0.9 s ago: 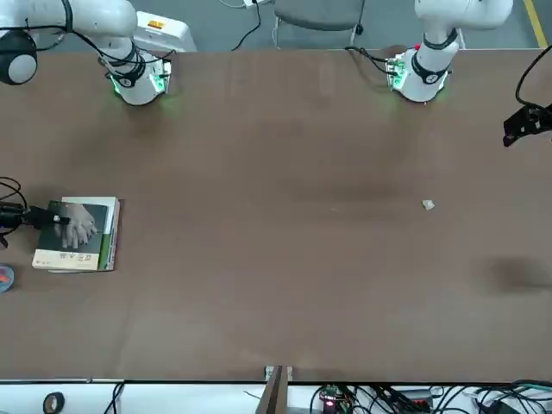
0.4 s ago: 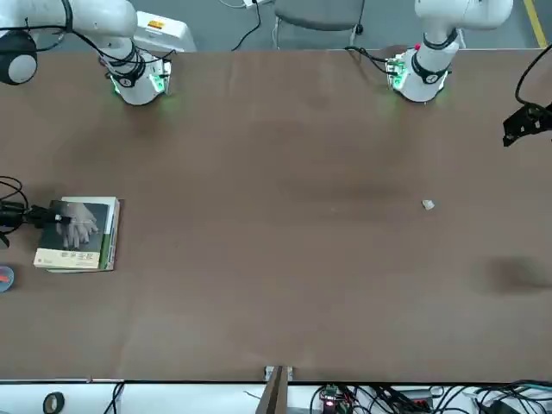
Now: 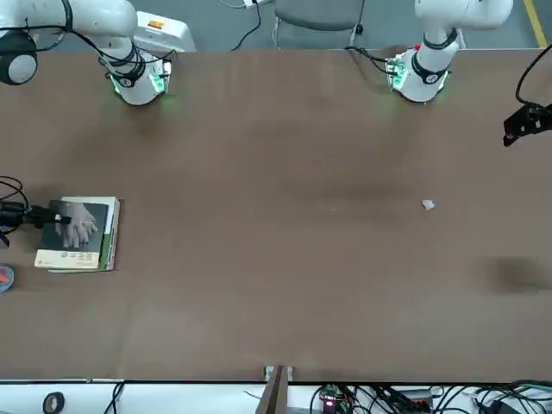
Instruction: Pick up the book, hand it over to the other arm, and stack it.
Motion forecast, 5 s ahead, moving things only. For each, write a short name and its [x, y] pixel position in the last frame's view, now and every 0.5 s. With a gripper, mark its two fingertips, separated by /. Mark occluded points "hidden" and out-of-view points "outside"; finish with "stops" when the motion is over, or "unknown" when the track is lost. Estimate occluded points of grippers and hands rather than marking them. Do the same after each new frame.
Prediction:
left gripper: [72, 220]/[70, 223] [72, 219]/[72, 227] [60, 216]/[62, 226] [48, 215]/[50, 225] [37, 214]/[37, 223] [39, 227]/[38, 232] [39, 238]/[38, 242] [50, 241]/[48, 246] [55, 224]/[52, 229] [51, 195]/[48, 201] [43, 170]/[40, 178]

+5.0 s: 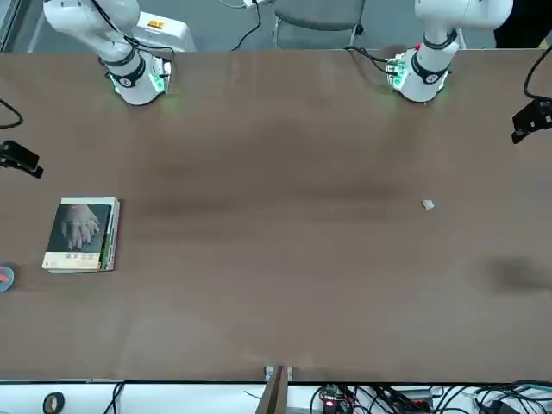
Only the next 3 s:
left gripper: [43, 170]/[40, 178] [46, 177]/[43, 184] [50, 181]/[47, 189] [54, 182]/[51, 190] stops

